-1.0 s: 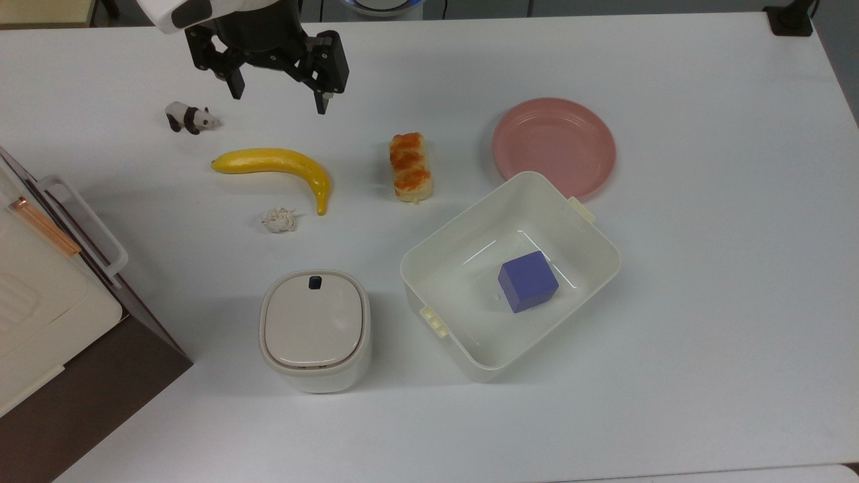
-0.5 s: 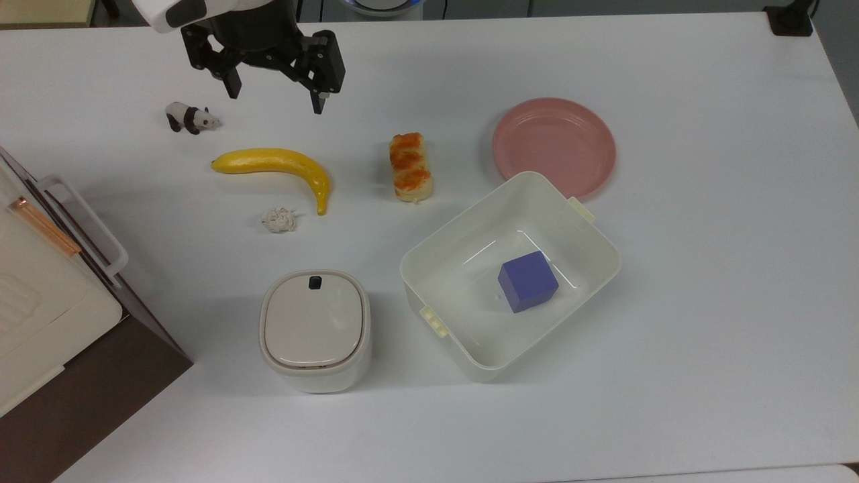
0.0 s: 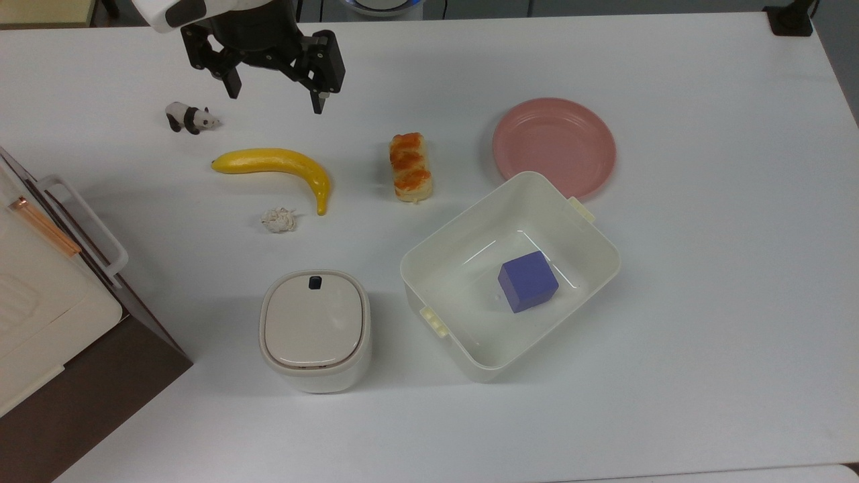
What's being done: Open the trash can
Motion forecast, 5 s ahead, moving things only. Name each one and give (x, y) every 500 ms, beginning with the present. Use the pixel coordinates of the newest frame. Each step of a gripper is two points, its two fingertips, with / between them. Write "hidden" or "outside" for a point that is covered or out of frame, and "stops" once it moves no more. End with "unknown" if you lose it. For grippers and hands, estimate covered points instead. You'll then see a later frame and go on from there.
gripper: (240, 95)/(316, 108) (241, 95)/(317, 108) (241, 96)/(318, 106) (245, 97)/(322, 106) (247, 99)/(324, 107) (254, 100)/(332, 107) (288, 130)/(324, 133) (332, 218)/(333, 218) (314, 244)/(315, 244) (299, 268)/(300, 268) (300, 274)/(301, 274)

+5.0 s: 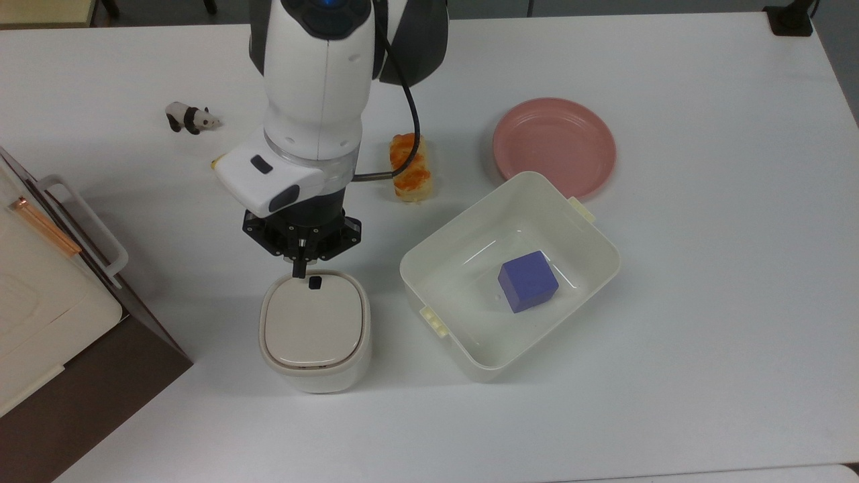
gripper: (300, 274)/(300, 274) (302, 278)/(302, 279) (307, 279)/(308, 279) (308, 285)/(309, 285) (307, 285)/(308, 285) (304, 286)/(304, 286) (296, 278)/(297, 279) (277, 144)/(278, 144) (292, 101)/(293, 101) (267, 94)/(300, 95) (228, 85)/(307, 89)

